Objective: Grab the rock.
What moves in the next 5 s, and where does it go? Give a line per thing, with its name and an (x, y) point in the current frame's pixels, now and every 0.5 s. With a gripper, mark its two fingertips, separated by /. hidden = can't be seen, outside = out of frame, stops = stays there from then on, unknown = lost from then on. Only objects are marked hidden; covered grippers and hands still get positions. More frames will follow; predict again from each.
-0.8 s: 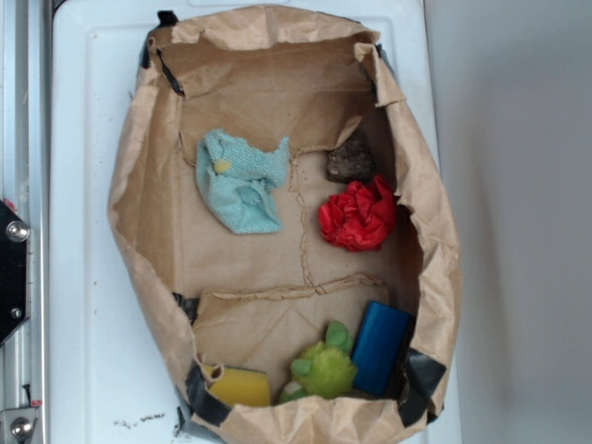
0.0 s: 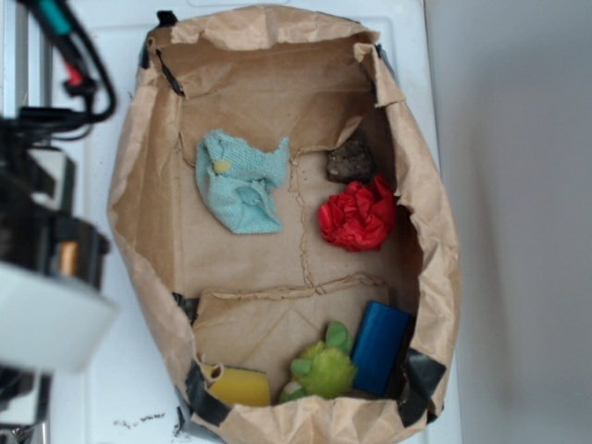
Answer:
robot's right gripper: (88, 218)/(58, 361) (231, 176)/(207, 294) (308, 160)/(290, 264) (336, 166)/(320, 263) (312, 189)/(285, 274) (301, 201)/(264, 279) (308, 207)/(269, 283) (354, 199)/(313, 273) (356, 188)/(308, 255) (361, 167)/(314, 235) (376, 154)/(335, 224)

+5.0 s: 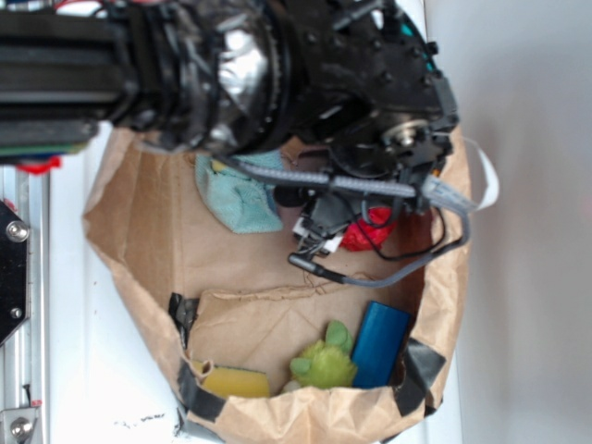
red crumpled paper: (357, 216) (357, 216) (357, 216) (357, 216) (357, 216) (360, 216) (367, 217) (375, 218) (375, 218) (372, 215) (367, 211)
robot's right gripper: (376, 154)/(335, 224) (357, 158)/(312, 225) (362, 134)/(308, 202) (380, 116)/(325, 185) (380, 117)/(328, 183) (383, 136)/(333, 200) (386, 149)/(337, 208) (392, 154)/(343, 212) (382, 158)/(344, 205) (363, 157)/(331, 206) (330, 165)/(308, 225)

